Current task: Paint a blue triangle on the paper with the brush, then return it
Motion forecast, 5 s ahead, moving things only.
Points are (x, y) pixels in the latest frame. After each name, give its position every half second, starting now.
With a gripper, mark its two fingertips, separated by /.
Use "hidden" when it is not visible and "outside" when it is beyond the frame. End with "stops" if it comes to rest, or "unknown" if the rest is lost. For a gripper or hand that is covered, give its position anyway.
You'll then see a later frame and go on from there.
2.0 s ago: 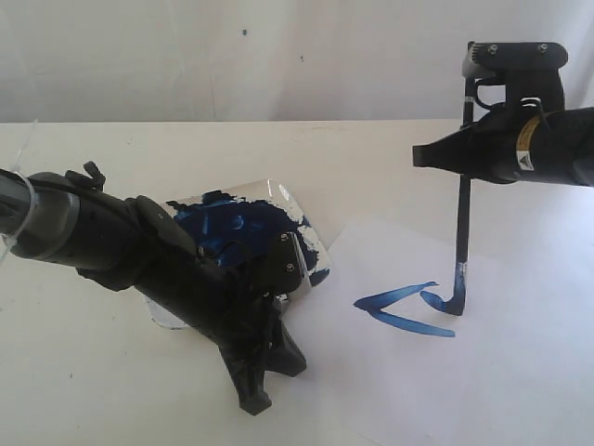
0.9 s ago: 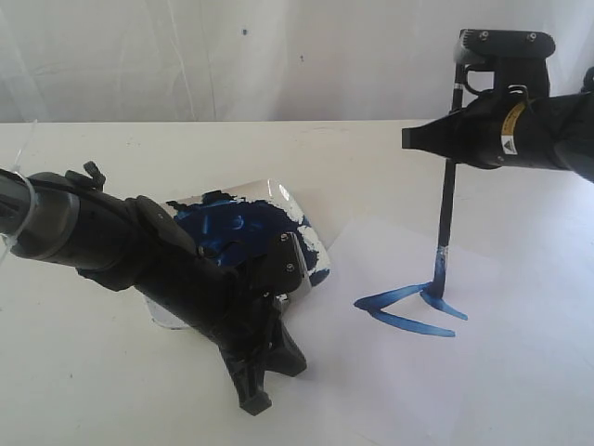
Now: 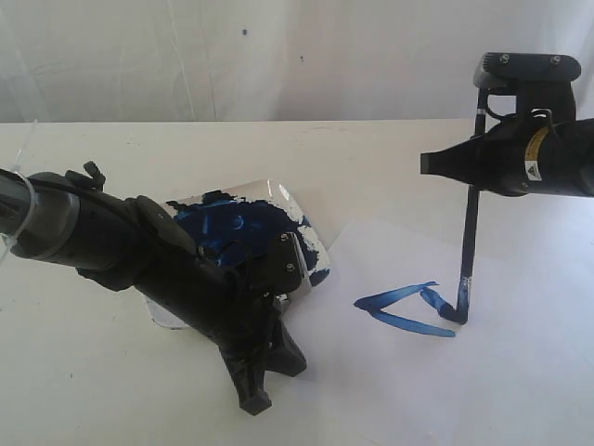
black paintbrush: (472, 195) (486, 199) (476, 197) (467, 195) (457, 193) (462, 199) (468, 206) (471, 201) (484, 168) (505, 139) (465, 124)
robot's left gripper: (312, 324)/(313, 328) (312, 324)/(313, 328) (312, 324)/(313, 328) (312, 324)/(313, 328) (312, 324)/(313, 328) (312, 324)/(313, 328) (312, 324)/(313, 328) (312, 324)/(313, 328) (312, 325)/(313, 328) (300, 234)/(302, 238) (75, 150)/(78, 155)
robot's right gripper: (460, 162)/(470, 162) (473, 163)/(484, 162) (482, 161)/(493, 160) (472, 152)/(482, 152) (444, 156)/(454, 155) (445, 165)/(456, 164) (457, 175)/(468, 174) (449, 166)/(459, 164) (460, 149)/(471, 147) (509, 65)/(522, 64) (495, 42)/(506, 45)

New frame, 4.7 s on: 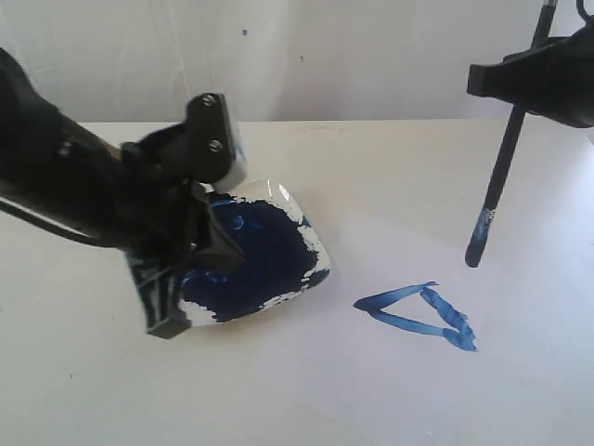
black paintbrush: (512, 132) (433, 118) (304, 110) (265, 111) (258, 129) (260, 154) (263, 181) (266, 207) (267, 214) (264, 219) (263, 221)
robot's left gripper: (250, 188)/(252, 192) outside outside outside outside outside outside stops
robot's right gripper: (509, 65)/(521, 65) (472, 28)/(482, 33) (325, 12)/(332, 19) (278, 50)/(284, 57) (271, 85)/(276, 91) (274, 101)/(279, 108) (288, 146)/(292, 152) (286, 177)/(289, 184) (284, 175)/(291, 190) (282, 171)/(295, 194) (291, 171)/(302, 192)

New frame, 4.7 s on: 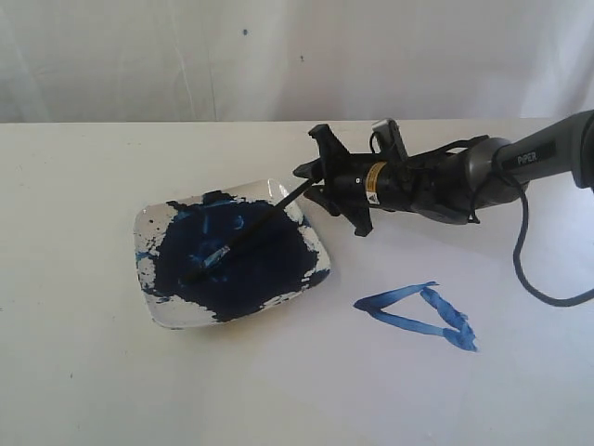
robot's right gripper: (294, 169)/(304, 190) (287, 163)/(295, 180) (312, 83)/(312, 83) outside outside stops

